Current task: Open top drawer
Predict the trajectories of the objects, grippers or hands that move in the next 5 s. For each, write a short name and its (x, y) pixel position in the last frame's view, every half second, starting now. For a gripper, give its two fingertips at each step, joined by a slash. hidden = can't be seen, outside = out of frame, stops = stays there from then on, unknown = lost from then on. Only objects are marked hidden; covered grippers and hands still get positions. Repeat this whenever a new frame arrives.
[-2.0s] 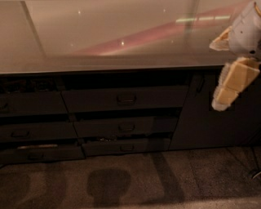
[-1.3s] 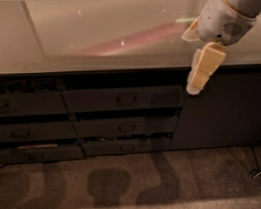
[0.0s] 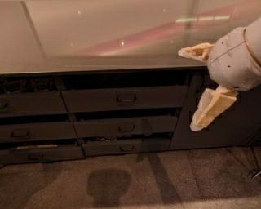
robot gripper: (179, 53)/(193, 130) (179, 58)/(193, 131) (177, 72)/(188, 135) (175, 79)/(186, 136) (174, 81)/(185, 136) (173, 80)/(182, 136) (170, 80)/(178, 136) (169, 80)/(177, 137) (168, 83)/(176, 137) (169, 89)/(176, 138) (169, 93)/(176, 138)

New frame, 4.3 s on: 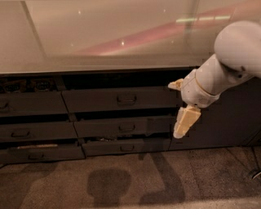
robot gripper: (168, 86)/(176, 137) (169, 93)/(176, 138) (169, 92)/(176, 140) (169, 91)/(176, 142) (169, 91)/(176, 142) (160, 87)/(168, 137) (152, 84)/(161, 131) (153, 86)/(162, 131) (156, 91)/(164, 131) (156, 92)/(164, 131) (156, 93)/(164, 132)

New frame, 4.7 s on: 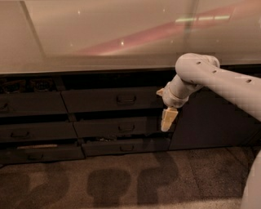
robot gripper: (157, 93)/(164, 131) (156, 94)/(164, 133) (155, 95)/(164, 136) (154, 93)/(164, 135) (156, 88)/(165, 129) (158, 81)/(165, 121) (158, 76)/(164, 115) (158, 76)/(165, 113) (160, 77)/(166, 112) (160, 76)/(165, 111) (160, 80)/(165, 114)

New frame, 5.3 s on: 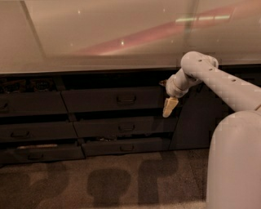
robot gripper: (159, 83)/(165, 117) (159, 83)/(162, 110) (159, 83)/(160, 106) (159, 84)/(160, 102) (159, 84)/(159, 99) (159, 85)/(160, 99) (159, 86)/(160, 97) (160, 87)/(161, 97) stops

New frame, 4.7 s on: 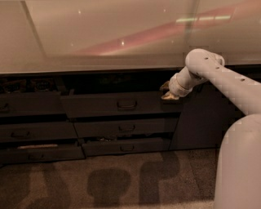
dark gray drawer: (126, 100) (126, 100) (126, 100) (126, 101) (126, 102) (126, 102) (126, 102) (126, 102) (126, 102) (126, 103) (127, 106)
green chip bag: (115, 78) (115, 78) (115, 79) (115, 79) (115, 80) (115, 80) (115, 80) (115, 80) (115, 80) (115, 82) (115, 85)
robot gripper: (160, 89)/(162, 98) (160, 89)/(161, 98) (163, 91)/(164, 98) (167, 93)/(169, 97) (169, 97)/(171, 100) (169, 98)/(171, 101) (169, 92)/(170, 95) (169, 90)/(170, 92) (168, 90)/(170, 92) (169, 91)/(170, 94) (169, 94)/(171, 96)

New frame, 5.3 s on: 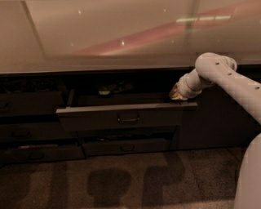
dark gray drawer: (127, 108) (127, 112) (128, 118) (128, 122) (128, 123) (128, 124) (128, 125) (129, 130) (130, 141) (130, 145) (130, 145)
green chip bag: (115, 87) (114, 91) (114, 97) (114, 102) (114, 103) (113, 104) (113, 104) (114, 110) (115, 125) (115, 129) (115, 129)
robot gripper: (169, 96)/(171, 98) (171, 103)/(173, 106) (174, 107)/(175, 110) (174, 107)/(175, 113) (173, 104)/(175, 117) (173, 99)/(177, 122) (175, 90)/(182, 130) (174, 100)/(180, 138) (174, 114)/(183, 159) (173, 113)/(184, 159) (174, 107)/(184, 153)

